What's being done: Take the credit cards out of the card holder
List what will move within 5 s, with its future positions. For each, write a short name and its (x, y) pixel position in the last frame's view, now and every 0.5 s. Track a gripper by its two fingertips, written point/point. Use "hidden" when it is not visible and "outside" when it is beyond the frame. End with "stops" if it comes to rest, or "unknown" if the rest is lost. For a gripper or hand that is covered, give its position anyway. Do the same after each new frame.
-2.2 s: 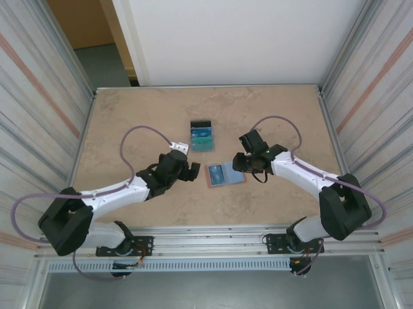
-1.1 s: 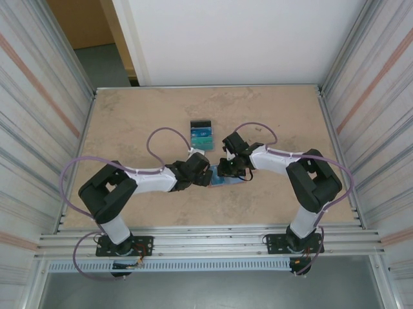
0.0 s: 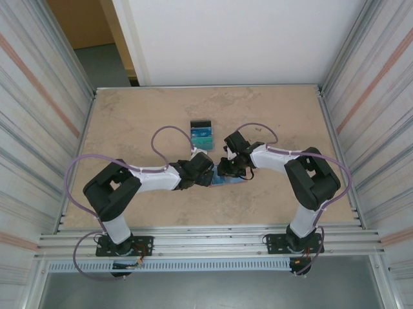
robot's left gripper: (187, 167)/(208, 173) (186, 166)/(207, 173) (186, 166)/(207, 173) (185, 166)/(206, 173) (185, 166)/(206, 173) (185, 166)/(206, 173) (192, 158)/(213, 165) stops
robot's right gripper: (219, 174)/(223, 174) (219, 174)/(222, 175) (219, 171)/(221, 173) (221, 170)/(221, 170) (225, 169)/(225, 169) (226, 170)/(226, 170) (227, 171)/(227, 171) (229, 171)/(229, 171) (227, 168)/(227, 169) stops

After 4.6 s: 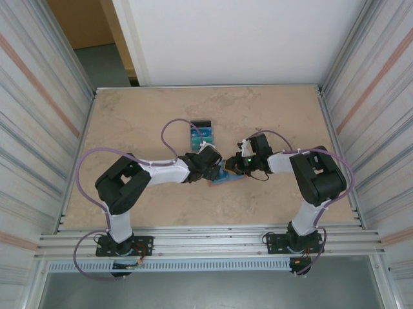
blue VIP card: (221, 171) (222, 170) (228, 169) (234, 168) (227, 164) (218, 160) (217, 164) (215, 165) (213, 161) (212, 154) (213, 152)
robot's left gripper: (193, 160)/(214, 168) (194, 160)/(214, 167) (193, 160)/(213, 167) (188, 162)/(208, 170) (184, 154)/(206, 162) (182, 144)/(202, 154) (204, 151)/(211, 162) (213, 165)/(214, 168) (213, 165)/(213, 165) (210, 155)/(210, 155) (211, 152)/(211, 152)
robot's right gripper: (223, 168)/(224, 169) (225, 168)/(225, 168) (231, 167)/(231, 167) (237, 166)/(237, 166) (238, 164)/(238, 165) (219, 157)/(219, 157) (218, 164)/(218, 164) (217, 165)/(217, 165) (221, 162)/(225, 158) (221, 163)/(224, 159) (217, 159)/(219, 154)

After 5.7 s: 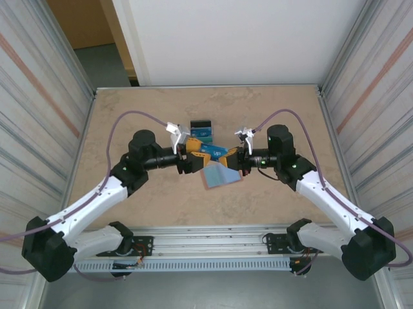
blue VIP card: (214, 152) (214, 159) (215, 160) (209, 145) (204, 132) (204, 129) (204, 130) (205, 131) (204, 132) stops
robot's left gripper: (204, 144)/(210, 156) (209, 144)/(213, 156) (215, 157)/(215, 157) (204, 137)/(204, 137) (205, 130)/(205, 130) (204, 124)/(204, 125) (205, 126)/(205, 127) (205, 129)/(205, 129) (205, 126)/(205, 130) (202, 122)/(204, 128) (194, 124)/(199, 134)
robot's right gripper: (220, 159)/(220, 159) (219, 164)/(219, 164) (219, 164)/(219, 164) (223, 154)/(232, 147) (230, 147)/(246, 143) (237, 144)/(257, 142) (239, 143)/(260, 142) (242, 143)/(264, 142) (245, 140)/(267, 141) (249, 136)/(270, 139) (242, 142)/(263, 144)

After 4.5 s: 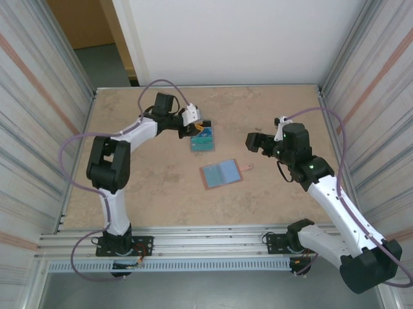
robot's left gripper: (202, 123)/(204, 128) (194, 124)/(199, 134) (167, 125)/(187, 140) (139, 137)/(163, 142) (133, 141)/(158, 143) (134, 143)/(159, 145) (136, 143)/(160, 146) (137, 143)/(161, 146) (139, 143)/(163, 146) stops
robot's right gripper: (249, 136)/(270, 139) (242, 142)/(263, 144) (225, 154)/(245, 151) (210, 168)/(225, 164) (206, 177)/(217, 173) (205, 181)/(218, 176) (205, 183)/(218, 177) (205, 181)/(216, 177) (205, 179)/(215, 176) (209, 180)/(217, 177) (213, 177)/(219, 175)

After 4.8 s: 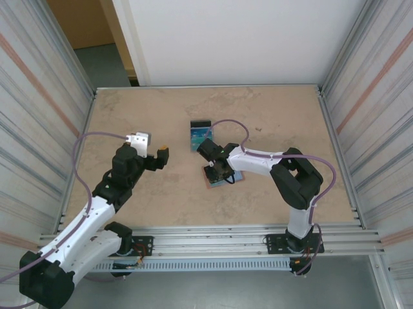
pink card holder with blue sleeves: (223, 173) (230, 171) (235, 167) (236, 166) (236, 166) (236, 166) (236, 166) (232, 169) (225, 175) stops
teal card: (215, 176) (221, 173) (225, 167) (226, 166) (226, 166) (226, 166) (226, 166) (222, 170) (216, 176) stops
robot's left gripper: (139, 142)/(164, 146) (140, 141)/(164, 145) (140, 140)/(164, 144) (141, 140)/(166, 144) (143, 139)/(167, 143) (144, 140)/(168, 144) (145, 140)/(169, 144) (146, 140)/(169, 144) (151, 142)/(175, 147) (173, 156)/(194, 162) (184, 160)/(205, 166)
robot's right gripper: (212, 178)/(217, 176) (219, 175)/(225, 172) (227, 166)/(233, 164) (242, 163)/(249, 163) (249, 165)/(256, 165) (244, 156)/(250, 157) (227, 162)/(235, 162) (225, 167)/(233, 167) (213, 177)/(221, 176) stops

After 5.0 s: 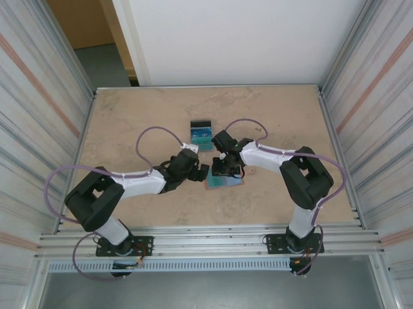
robot's left gripper: (184, 160)/(205, 166) (186, 163)/(206, 169) (185, 163)/(205, 169) (184, 162)/(204, 169) (184, 162)/(204, 169) (184, 162)/(204, 169) (192, 160)/(212, 169) (189, 164)/(209, 172) (190, 166)/(209, 175) stops

